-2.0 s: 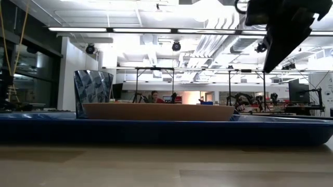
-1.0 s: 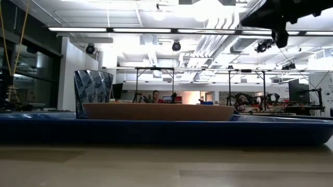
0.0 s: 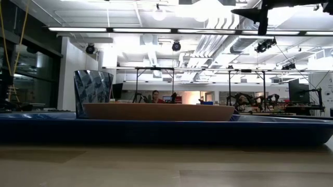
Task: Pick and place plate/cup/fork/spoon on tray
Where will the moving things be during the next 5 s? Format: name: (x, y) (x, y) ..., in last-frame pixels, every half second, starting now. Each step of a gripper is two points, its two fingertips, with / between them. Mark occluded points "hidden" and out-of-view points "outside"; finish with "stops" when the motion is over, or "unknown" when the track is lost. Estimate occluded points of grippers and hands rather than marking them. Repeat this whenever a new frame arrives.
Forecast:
robot's left gripper: outside outside (17, 33)/outside outside outside outside outside outside outside outside (169, 24)/(169, 24)
robot's right gripper: outside/(230, 10) outside/(229, 15) (227, 2)/(228, 21) (227, 6)/(229, 25) (227, 8)/(229, 26) (227, 8)/(229, 26) (227, 9)/(229, 27) (227, 10)/(229, 28) (227, 8)/(229, 27) outside/(213, 12) (211, 17)/(214, 38)

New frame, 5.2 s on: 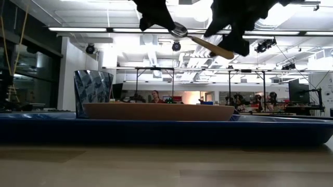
spoon with wooden handle: (202, 42) (201, 44) (205, 42) (220, 61) (235, 81) (245, 96) (252, 101) (254, 99) (239, 98) (235, 94) (236, 99)
tan plate: (158, 113) (158, 113) (158, 113) (158, 113) (158, 113) (159, 111) (160, 110) (157, 113) (154, 113) stops
robot's left gripper: (173, 24)/(173, 24) (172, 25)/(172, 25) (170, 27)/(171, 26) (158, 15)/(160, 8) outside outside stops
robot's right gripper: (206, 38)/(211, 55) (193, 52)/(196, 61) (200, 49)/(201, 50) (245, 68)/(245, 68) (236, 81)/(236, 82) (233, 108)/(234, 109) (237, 109)/(238, 110) (244, 110)/(245, 111) (228, 108)/(229, 109) (221, 103)/(222, 104) (231, 109)/(232, 110)

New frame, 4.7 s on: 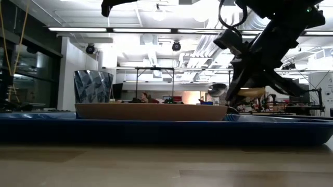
spoon with wooden handle: (237, 91) (236, 103) (228, 98) (231, 95) (235, 96) (242, 96) (253, 100) (252, 100) (241, 105) (229, 117) (227, 119)
tan plate: (151, 113) (151, 113) (141, 113) stops
robot's right gripper: (228, 100)/(229, 101) (226, 112)/(228, 113) (219, 108)/(220, 109) (222, 102)/(223, 103) (225, 105)/(226, 107) (225, 105)/(228, 109) (232, 111)/(240, 118) (232, 97)/(246, 111) (236, 97)/(251, 109) (228, 93)/(240, 103) (228, 110)/(228, 110)

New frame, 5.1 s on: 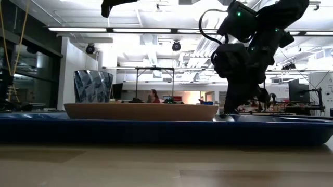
robot's left gripper: outside outside outside outside outside outside outside outside (98, 17)/(98, 17) (93, 25)/(93, 25) (92, 21)/(92, 21)
robot's right gripper: (227, 110)/(227, 110) (227, 115)/(227, 115) (223, 117)/(223, 117) (216, 115)/(216, 115) (210, 104)/(210, 104) (214, 27)/(214, 27) (212, 8)/(212, 8) (212, 8)/(212, 8) (211, 10)/(211, 10) (214, 5)/(214, 5) outside

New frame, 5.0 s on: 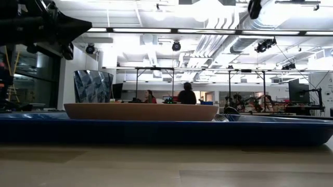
robot's left gripper: (92, 21)/(92, 21) (92, 21)/(92, 21) (91, 34)/(91, 34) (87, 40)/(86, 40) stops
robot's right gripper: outside outside outside (264, 10)/(264, 10) (260, 42)/(260, 42) (260, 51)/(260, 51) stops

